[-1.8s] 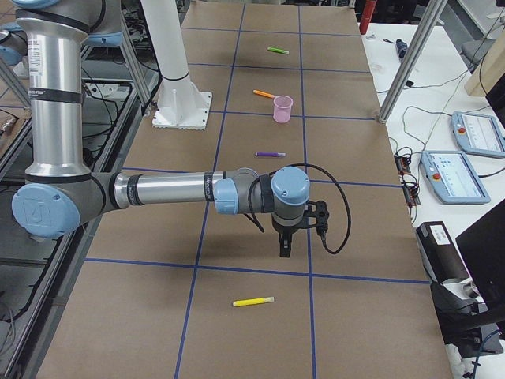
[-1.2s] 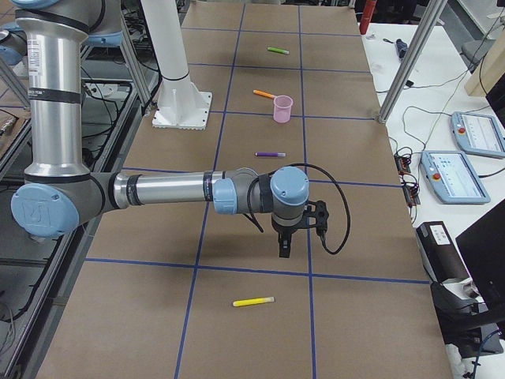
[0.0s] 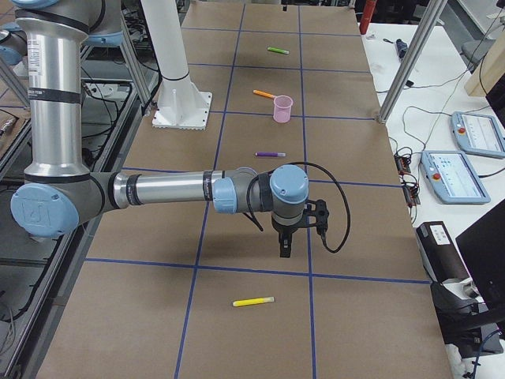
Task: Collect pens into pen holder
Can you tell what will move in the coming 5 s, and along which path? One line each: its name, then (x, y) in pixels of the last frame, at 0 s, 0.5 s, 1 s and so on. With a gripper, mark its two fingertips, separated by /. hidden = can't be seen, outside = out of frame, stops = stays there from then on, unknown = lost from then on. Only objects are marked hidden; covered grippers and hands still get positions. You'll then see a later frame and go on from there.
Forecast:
robot's left gripper: (291, 6)/(286, 12) (286, 22)/(282, 28) (284, 36)/(281, 43) (285, 43)/(282, 50) (285, 47)/(282, 55) (285, 50)/(282, 56) (284, 51)/(282, 55) (284, 51)/(282, 55) (284, 52)/(282, 55) (283, 53)/(283, 54) (286, 50)/(285, 52)

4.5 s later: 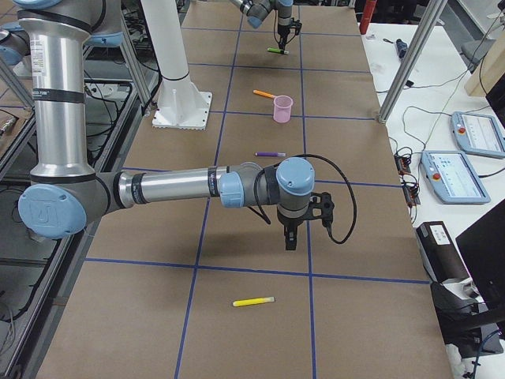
green pen: (278, 51) (280, 48) (289, 46) (298, 44) (303, 43) stops
robot's left gripper: (283, 53)/(283, 54) (285, 51)/(284, 53) (297, 45)/(297, 46) (305, 44)/(305, 45) (310, 44)/(309, 45) stops
robot's right gripper: (289, 217)/(290, 244) (288, 222)/(288, 250) (285, 229)/(285, 256) (280, 257)/(283, 286) (272, 280)/(276, 308) (266, 282)/(270, 310) (262, 285)/(266, 313) (260, 286)/(263, 313) (257, 287)/(261, 314) (258, 292)/(261, 311) (259, 294)/(261, 308)

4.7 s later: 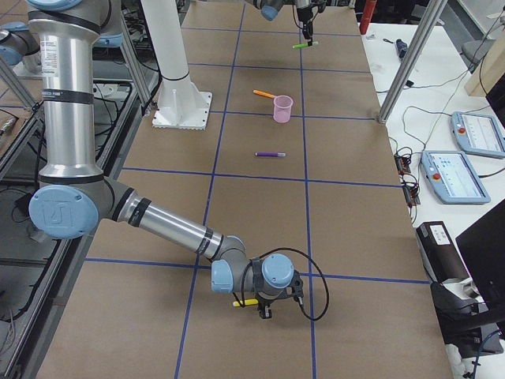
green pen: (305, 45) (305, 45) (305, 45) (305, 45) (305, 45) (305, 45) (305, 45) (305, 47) (303, 53) (301, 59) (295, 72)
yellow pen: (253, 302) (253, 302) (253, 302) (253, 302) (253, 302) (253, 302) (255, 301) (263, 293) (284, 263) (306, 233) (318, 210)
robot's left gripper: (312, 46)/(311, 47) (312, 46)/(311, 47) (312, 46)/(311, 47) (312, 46)/(311, 47) (312, 46)/(311, 47) (312, 45)/(311, 47) (312, 45)/(311, 47) (313, 45)/(312, 46) (318, 40)/(318, 41) (311, 53)/(310, 54) (300, 70)/(299, 70)
robot's right gripper: (259, 294)/(261, 309) (259, 294)/(261, 308) (259, 294)/(261, 308) (259, 294)/(261, 308) (259, 296)/(261, 309) (260, 299)/(261, 307) (261, 299)/(262, 305) (268, 291)/(269, 296) (288, 265)/(289, 269) (312, 230)/(313, 235) (324, 205)/(326, 209)

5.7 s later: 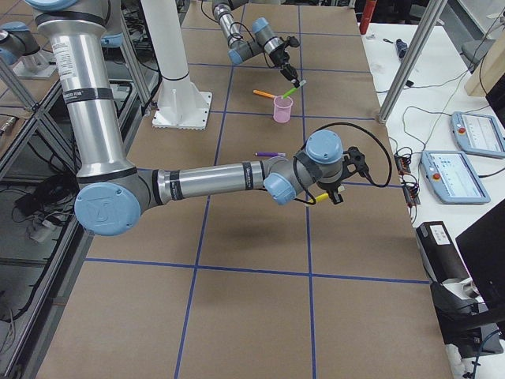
yellow pen: (326, 195) (326, 194) (326, 193) (327, 191) (335, 167) (342, 146) (338, 139) (333, 132) (326, 128) (316, 124) (307, 120)
robot's left gripper: (300, 88)/(299, 88) (299, 93)/(298, 93) (298, 95)/(297, 96) (296, 95)/(293, 96) (298, 90)/(293, 91) (304, 78)/(300, 80) (289, 66)/(286, 71) (281, 73)/(277, 78) (277, 79)/(272, 86) (276, 84)/(271, 91) (275, 86)/(269, 95)
robot's right gripper: (330, 191)/(332, 195) (330, 190)/(332, 194) (330, 190)/(332, 194) (331, 187)/(334, 192) (341, 166)/(343, 170) (348, 138)/(350, 142) (349, 128)/(352, 132) (341, 126)/(343, 130) (327, 121)/(329, 125) (319, 117)/(320, 121) (315, 114)/(316, 117)

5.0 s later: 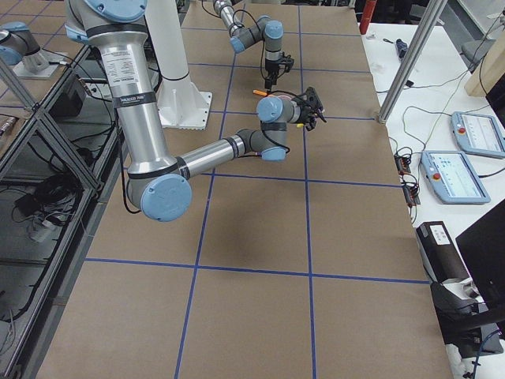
yellow pen: (307, 120) (306, 118) (305, 116) (305, 116) (305, 115) (305, 115) (305, 114) (304, 104) (303, 95) (300, 90) (295, 95)
orange pen: (266, 95) (266, 95) (266, 95) (266, 95) (266, 95) (266, 95) (266, 94) (272, 85) (279, 77) (284, 70) (287, 66)
robot's left gripper: (275, 86)/(269, 95) (272, 89)/(267, 97) (271, 92)/(267, 98) (272, 94)/(269, 100) (272, 95)/(269, 100) (271, 96)/(269, 100) (270, 97)/(269, 99) (271, 95)/(270, 96) (281, 82)/(280, 84) (294, 67)/(293, 69) (297, 62)/(296, 64)
robot's right gripper: (315, 114)/(316, 117) (313, 109)/(315, 113) (312, 108)/(314, 112) (312, 108)/(314, 112) (312, 108)/(314, 111) (312, 107)/(314, 110) (312, 106)/(313, 109) (311, 105)/(313, 108) (311, 92)/(313, 95) (302, 80)/(303, 83) (293, 79)/(295, 81)

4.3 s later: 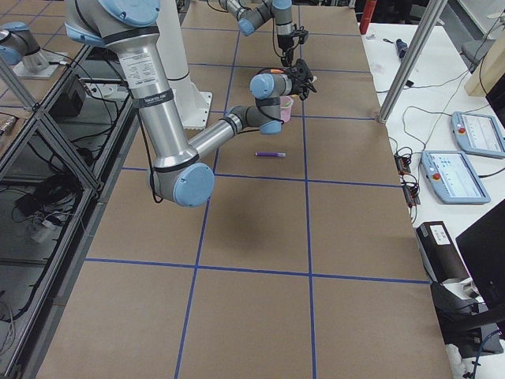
yellow pen: (302, 88) (297, 93) (292, 97) (286, 102) hidden hidden hidden hidden hidden hidden hidden
orange pen: (282, 71) (286, 67) (289, 64) (292, 60) (297, 53) (299, 50) (298, 49) (296, 49) (292, 62) (293, 72) (294, 78)
robot's left gripper: (290, 73)/(289, 74) (297, 63)/(296, 64) (298, 62)/(297, 64) (298, 61)/(297, 63) (302, 57)/(301, 58) (310, 42)/(309, 43) (310, 35)/(309, 36) (302, 47)/(301, 48) (297, 60)/(296, 61) (298, 69)/(298, 70) (300, 75)/(299, 76)
robot's right gripper: (307, 82)/(309, 86) (294, 76)/(296, 79) (293, 84)/(294, 87) (290, 86)/(293, 90) (285, 76)/(293, 91) (290, 87)/(295, 103) (292, 110)/(292, 125) (288, 122)/(287, 136) (287, 136)/(286, 150) (286, 140)/(285, 154) (283, 142)/(282, 156)

